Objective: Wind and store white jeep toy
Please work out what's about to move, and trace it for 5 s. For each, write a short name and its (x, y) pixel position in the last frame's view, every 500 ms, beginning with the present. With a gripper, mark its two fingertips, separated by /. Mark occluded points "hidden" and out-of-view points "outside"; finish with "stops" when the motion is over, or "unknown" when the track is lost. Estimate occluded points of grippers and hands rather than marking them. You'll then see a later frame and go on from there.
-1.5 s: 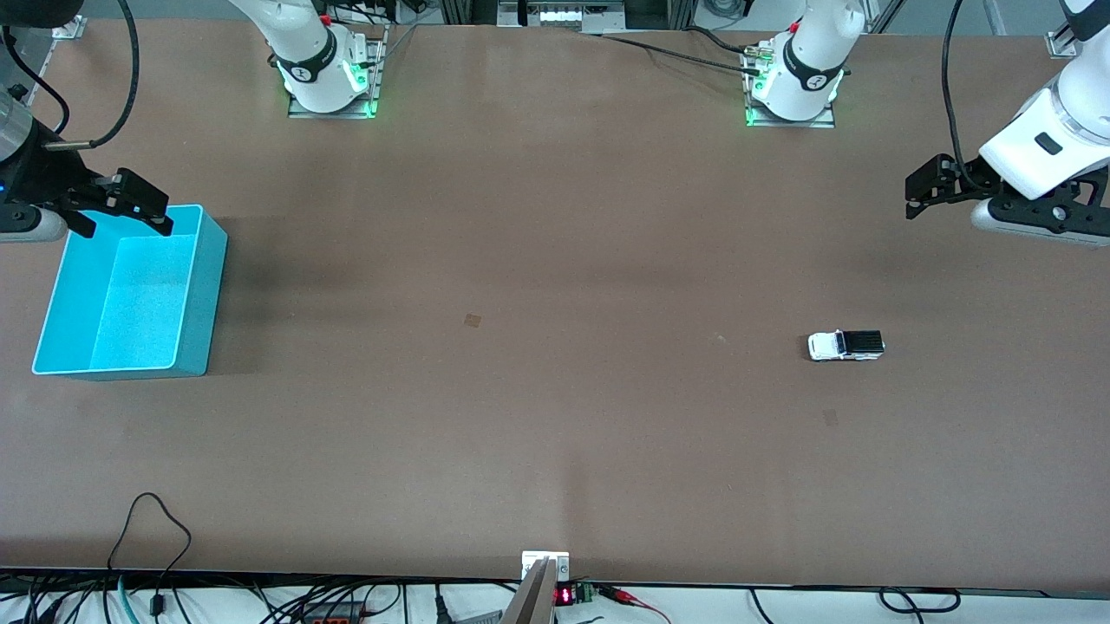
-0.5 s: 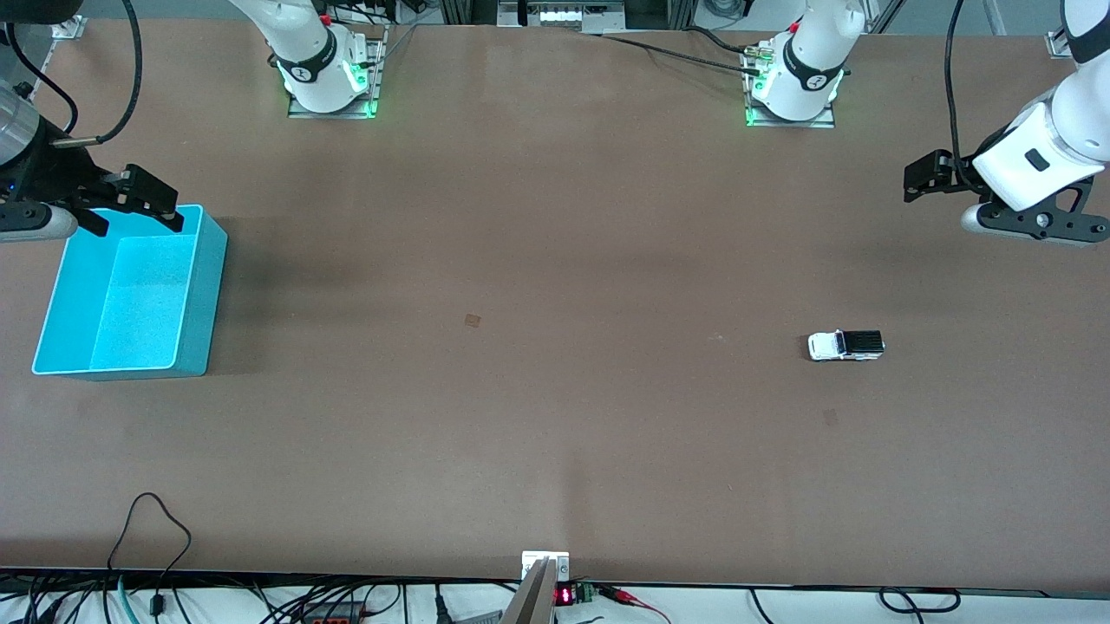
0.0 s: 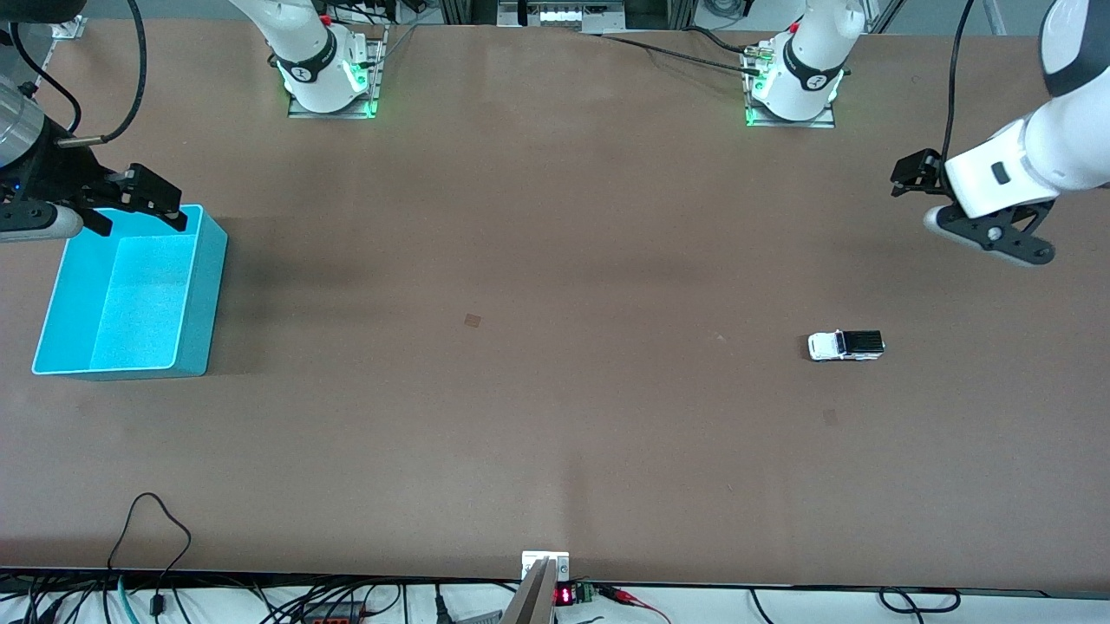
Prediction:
white toy jeep: (846, 345) (846, 345) (846, 345) (846, 345) (846, 345) (846, 345) (845, 344) (843, 343) (863, 343) (915, 343) (955, 343)
robot's left gripper: (899, 190)/(961, 213) (892, 216)/(937, 258) (896, 259)/(925, 306) (887, 297)/(901, 345) (864, 318)/(873, 362) (854, 318)/(862, 361) (848, 331)/(852, 354) (847, 331)/(850, 354) (862, 331)/(867, 354) (920, 332)/(925, 355) (960, 331)/(967, 354)

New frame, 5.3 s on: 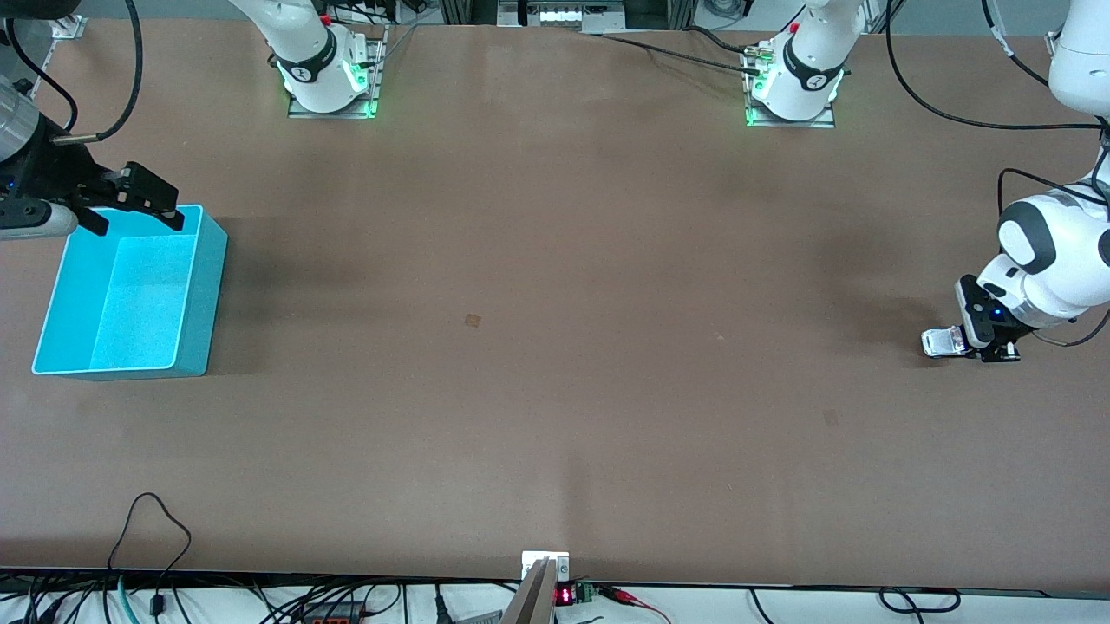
white toy jeep: (959, 343) (963, 341) (950, 339) (910, 339) (829, 342) (712, 346) (576, 351) (442, 354) (315, 357) (238, 359) (238, 359)
robot's left gripper: (964, 331)/(971, 354) (967, 331)/(973, 354) (954, 314)/(961, 355) (966, 312)/(972, 358) (953, 308)/(968, 358) (923, 296)/(956, 340) (901, 283)/(955, 314) (904, 277)/(968, 274) (940, 221)/(1007, 223) stops
robot's right gripper: (109, 229)/(178, 225) (107, 229)/(177, 224) (107, 228)/(176, 224) (106, 228)/(176, 223) (106, 228)/(175, 223) (105, 227)/(175, 223) (106, 227)/(176, 223) (106, 227)/(176, 222) (106, 227)/(176, 222) (106, 227)/(175, 222) (136, 253)/(200, 235)

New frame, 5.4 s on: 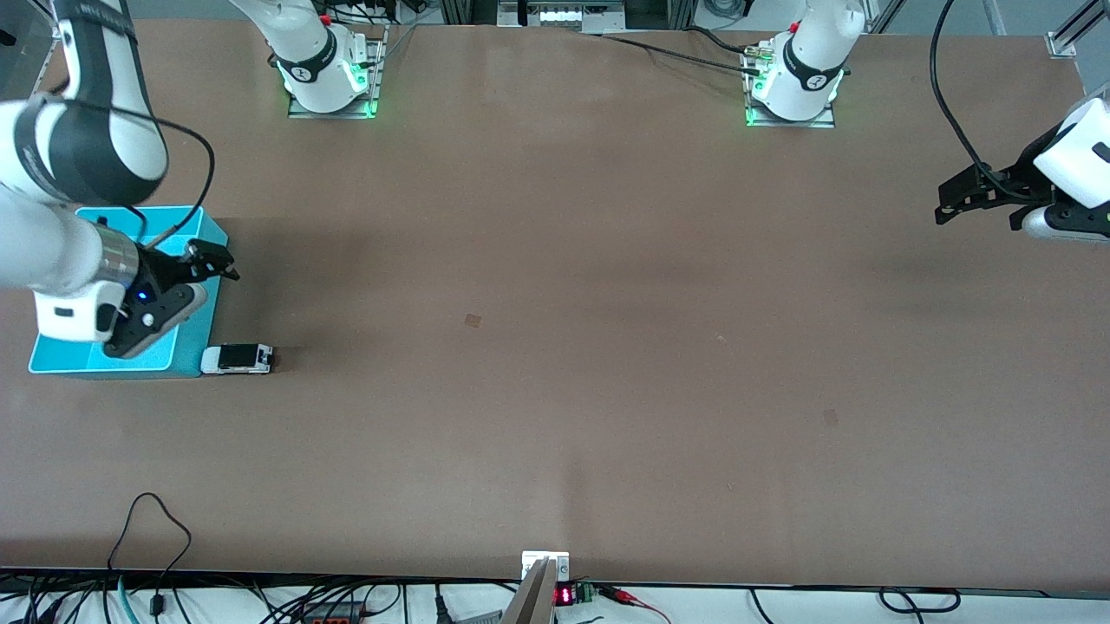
white toy jeep: (238, 359) (238, 359) (238, 359) (237, 360) (236, 361) (239, 367) (203, 372) (160, 352) (127, 307) (126, 279) (139, 273)
robot's right gripper: (186, 313)/(232, 276) (208, 369)/(233, 325) (221, 381)/(244, 338) (226, 379)/(246, 337) (231, 376)/(243, 348) (235, 380)/(245, 355) (218, 402)/(233, 374) (141, 366)/(166, 346) (123, 314)/(150, 305) (107, 278)/(132, 275) (126, 281)/(151, 281)

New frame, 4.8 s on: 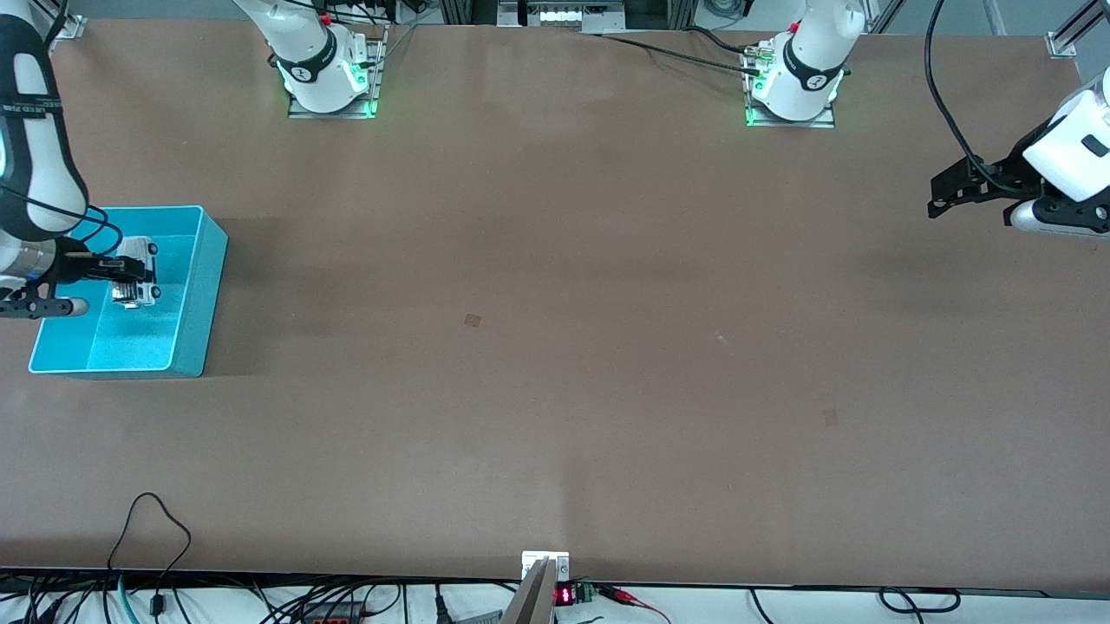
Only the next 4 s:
white toy jeep: (135, 272) (143, 274) (151, 276) stops
robot's right gripper: (123, 277)/(148, 277) (128, 284)/(153, 284) (141, 281)/(165, 282) (143, 281)/(167, 282) (123, 283)/(168, 285) (91, 292)/(144, 288) (90, 289)/(149, 278) (92, 289)/(155, 277) (94, 253)/(161, 243)

